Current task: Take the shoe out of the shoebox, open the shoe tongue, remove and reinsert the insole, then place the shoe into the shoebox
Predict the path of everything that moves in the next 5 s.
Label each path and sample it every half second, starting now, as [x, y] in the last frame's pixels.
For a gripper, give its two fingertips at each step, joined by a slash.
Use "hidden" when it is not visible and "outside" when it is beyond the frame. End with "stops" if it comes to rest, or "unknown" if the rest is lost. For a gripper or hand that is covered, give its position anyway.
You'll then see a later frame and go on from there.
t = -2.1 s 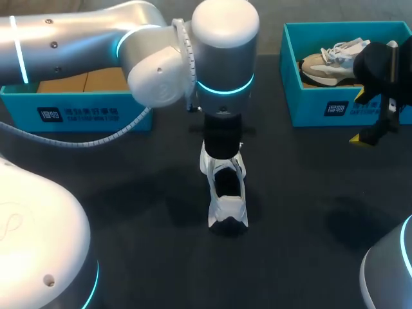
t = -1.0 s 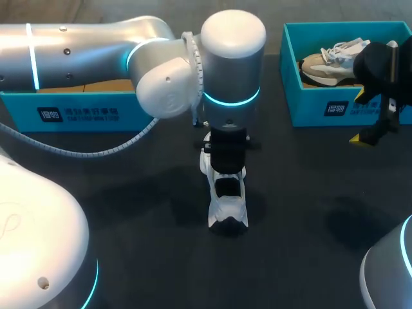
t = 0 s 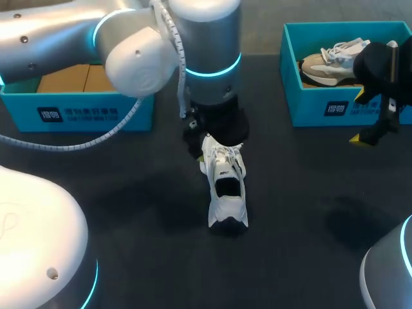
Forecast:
white sneaker with black logo: [224, 181] [224, 181] [224, 181] [224, 181] [224, 181] [224, 181] [224, 181] [224, 180] [220, 166] [208, 137] [194, 103]
robot's left gripper: [229, 139]/[202, 158] [226, 138]/[199, 160] [219, 140]/[201, 169] [223, 161]/[221, 197] [226, 183]/[225, 219] [229, 194]/[228, 228] [231, 203]/[229, 235] [230, 217]/[230, 229] [226, 212]/[226, 220] [216, 180]/[215, 188] [195, 143]/[195, 151]

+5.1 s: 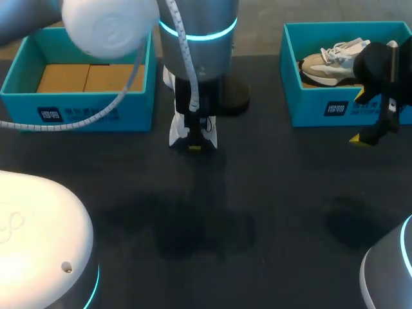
white sneaker with black logo: [191, 97] [190, 94] [184, 87] [161, 76] [127, 65] [84, 55] [29, 48] [17, 46] [17, 45] [24, 45] [32, 44]
robot's left gripper: [195, 139]/[195, 148] [195, 137]/[195, 146] [192, 132]/[192, 140] [156, 116]/[154, 123] [117, 99]/[114, 106] [73, 89]/[70, 95] [20, 82]/[18, 88] [1, 79]/outside [2, 76]/outside outside outside

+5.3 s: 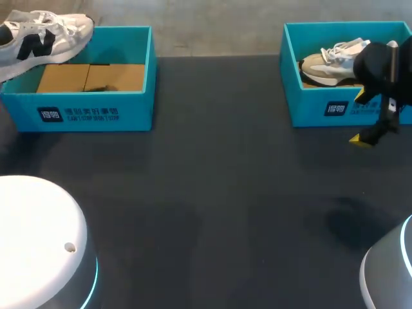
white sneaker with black logo: [36, 44] [41, 53] [42, 52] [51, 54] [60, 56] [69, 64] [78, 72] [83, 79] [86, 87] [87, 92] [88, 94]
robot's left gripper: outside outside outside outside [8, 56]/outside [22, 66]/[15, 65] [33, 74]/[26, 74] [39, 82]/[33, 82] [40, 92]/[33, 92] [43, 102]/[37, 101] [47, 104]/[36, 104]

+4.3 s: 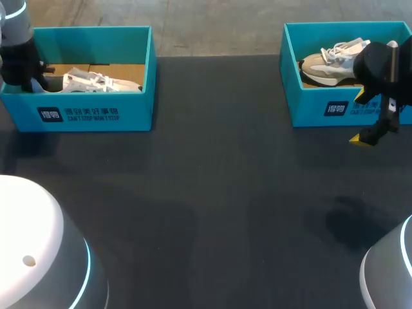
robot's left gripper: [42, 97]/[35, 97] [44, 104]/[38, 104] [55, 97]/[30, 96] [54, 78]/[25, 79] [49, 61]/[18, 70] stops
robot's right gripper: [355, 142]/[359, 106] [355, 142]/[359, 106] [355, 142]/[359, 106] [355, 142]/[359, 106] [355, 142]/[359, 106] [377, 116]/[385, 80] [386, 68]/[408, 40] [387, 59]/[411, 33] [394, 51]/outside [396, 18]/outside [394, 11]/outside

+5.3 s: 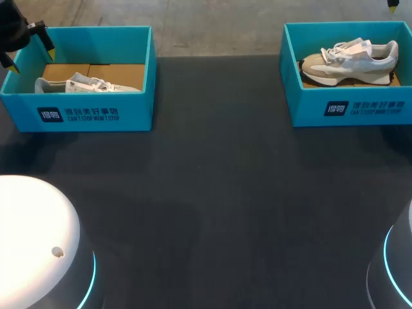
robot's right gripper: [394, 10]/outside [395, 13]/outside [391, 20]/outside [385, 39]/outside [385, 44]/[405, 43] [388, 45]/[402, 45] [387, 51]/[401, 51] [386, 60]/[402, 59] [382, 65]/[399, 65] [389, 65]/[395, 65] [392, 66]/[397, 66]

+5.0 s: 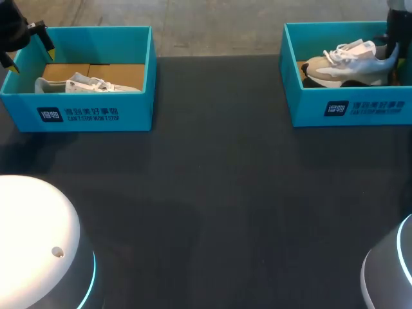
beige and white sneaker: [350, 66] [361, 50] [364, 35] [367, 12] [367, 2] [364, 4] [349, 14] [334, 24] [309, 40] [276, 70] [245, 106]
robot's right gripper: [392, 66]/[397, 66] [402, 48]/[407, 47] [409, 28]/outside outside outside outside outside [391, 6]/[396, 4] [365, 21]/[371, 19] [332, 51]/[338, 50] [306, 83]/[312, 81]

